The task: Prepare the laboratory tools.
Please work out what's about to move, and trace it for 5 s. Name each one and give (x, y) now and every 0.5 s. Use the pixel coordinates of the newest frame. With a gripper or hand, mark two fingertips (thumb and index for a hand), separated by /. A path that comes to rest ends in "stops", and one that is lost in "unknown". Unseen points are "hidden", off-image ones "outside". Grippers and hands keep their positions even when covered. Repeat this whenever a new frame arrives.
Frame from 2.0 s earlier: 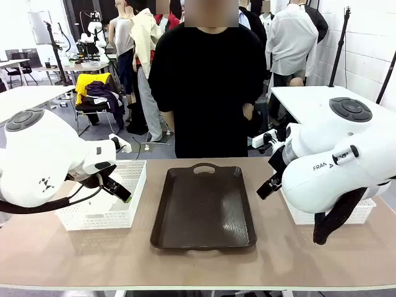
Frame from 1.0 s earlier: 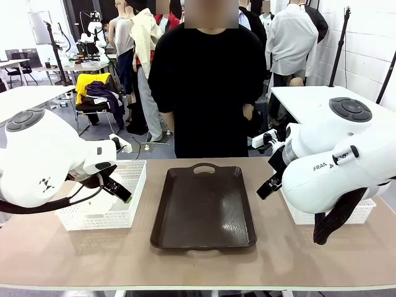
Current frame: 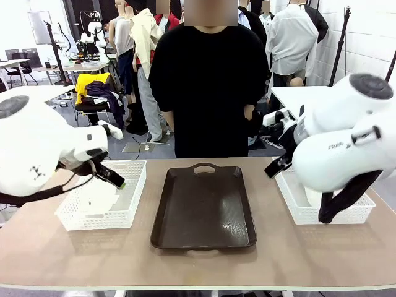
hand on the left: outside outside (176, 161)/(174, 170) (175, 166)/(173, 175) (176, 170)/(173, 179) (181, 169)/(178, 178) (190, 166)/(187, 175) (194, 165)/(191, 174) stops
hand on the right: outside outside outside outside (256, 165)/(259, 172) (284, 150)/(292, 151) (313, 117)/(322, 121) (283, 137)/(300, 153) (283, 137)/(301, 153) (281, 133)/(298, 152) (280, 129)/(296, 150)
robot's left gripper: (122, 185)/(102, 175) (119, 154)/(101, 157) (98, 136)/(95, 148) (82, 142)/(90, 159) (79, 139)/(89, 157) (78, 142)/(89, 160) stops
robot's right gripper: (292, 161)/(269, 174) (302, 148)/(279, 150) (308, 144)/(292, 136) (310, 151)/(305, 134) (317, 154)/(316, 134) (326, 159)/(326, 137) (325, 161)/(324, 139) (326, 161)/(325, 139) (326, 161)/(325, 139) (327, 160)/(325, 139) (331, 142)/(312, 135)

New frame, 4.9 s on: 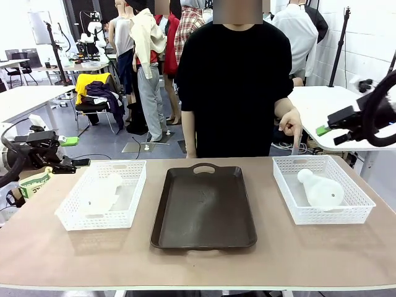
hand on the right: (280, 129)/(296, 150) (280, 128)/(293, 147) (277, 130)/(290, 148) (275, 141)/(284, 157) (273, 152)/(279, 165) (271, 163)/(273, 173) stops
robot's right gripper: (333, 144)/(318, 133) (323, 157)/(299, 158) (330, 162)/(304, 164) (324, 171)/(299, 172) (323, 178)/(298, 180) (320, 178)/(298, 180) (315, 180)/(302, 181) stops

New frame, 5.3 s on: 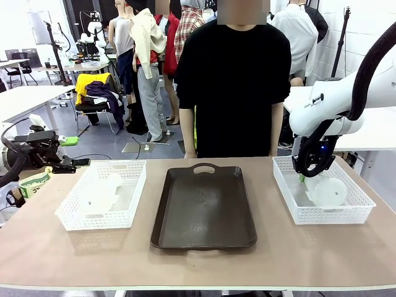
translucent white conical flask: (324, 189) (328, 177) (332, 165) (332, 163) (332, 163) (321, 162) (294, 162) (248, 178) (220, 189) (218, 189) (217, 190)
hand on the left: (196, 163)/(193, 173) (200, 153)/(196, 160) (204, 142)/(199, 147) (201, 145)/(199, 153) (202, 148)/(199, 159) (202, 149)/(198, 160) (202, 151)/(197, 161) (186, 129)/(177, 120) (176, 108)/(162, 84) (177, 105)/(161, 80) (174, 111)/(161, 83)
robot's right gripper: (315, 180)/(302, 181) (319, 171)/(305, 172) (320, 151)/(305, 152) (320, 152)/(305, 153) (320, 152)/(305, 153) (317, 149)/(302, 151) (284, 148)/(269, 150) (229, 166)/(215, 169) (211, 179)/(198, 182) stops

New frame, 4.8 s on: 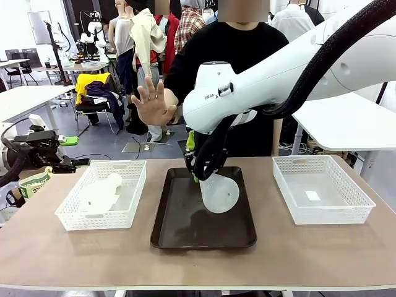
translucent white conical flask: (217, 190) (217, 190) (217, 190) (217, 190) (217, 190) (217, 190) (217, 190) (217, 187) (217, 178) (211, 165) (207, 157)
hand on the left: (176, 106)/(161, 81) (171, 117)/(162, 85) (162, 124)/(148, 105) (161, 128)/(141, 127) (166, 132)/(139, 143) (167, 139)/(139, 147) (186, 131)/(182, 141) (195, 150)/(191, 157) (195, 159)/(192, 168) stops
hand on the right: (271, 164)/(273, 173) (270, 164)/(272, 173) (270, 164)/(272, 173) (270, 164)/(272, 173) (270, 164)/(272, 173) (270, 164)/(272, 173) (270, 164)/(272, 173) (270, 164)/(272, 173) (268, 164)/(270, 173) (266, 159)/(268, 167) (266, 150)/(268, 157)
robot's right gripper: (211, 178)/(197, 181) (211, 178)/(197, 180) (211, 178)/(197, 181) (211, 178)/(197, 181) (211, 178)/(197, 181) (211, 178)/(197, 181) (211, 178)/(197, 181) (210, 177)/(197, 180) (206, 163)/(194, 166) (184, 146)/(175, 151) (187, 141)/(187, 149)

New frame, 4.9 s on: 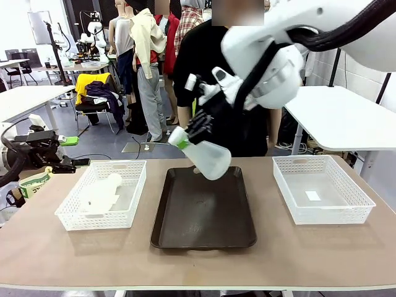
translucent white conical flask: (204, 155) (218, 164) (215, 162) (208, 159) (203, 157) (200, 159) (199, 165) stops
robot's right gripper: (180, 139)/(179, 146) (197, 149)/(200, 156) (195, 146)/(198, 154) (187, 140)/(190, 149) (185, 137)/(185, 146) (190, 139)/(189, 147) (188, 144)/(187, 152) (189, 149)/(188, 157) (189, 150)/(188, 157) (196, 146)/(193, 157) (200, 146)/(196, 155)

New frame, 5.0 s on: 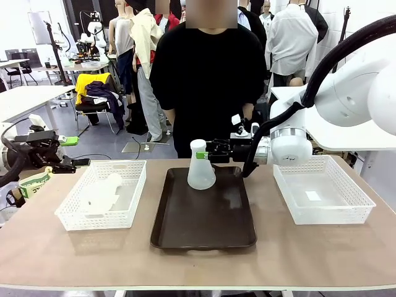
hand on the left: outside outside outside outside outside outside outside (163, 161)/(155, 168) (151, 154)/(143, 164) (137, 146)/(128, 159) (128, 140)/(119, 155)
hand on the right: outside outside outside outside outside outside outside (250, 161)/(252, 170) (256, 162)/(258, 171) (263, 162)/(266, 171) (268, 162)/(270, 171)
robot's right gripper: (200, 146)/(196, 155) (203, 146)/(199, 153) (204, 147)/(201, 154) (204, 147)/(200, 154) (209, 143)/(205, 151) (237, 135)/(229, 146) (281, 125)/(267, 136) (305, 133)/(288, 142) stops

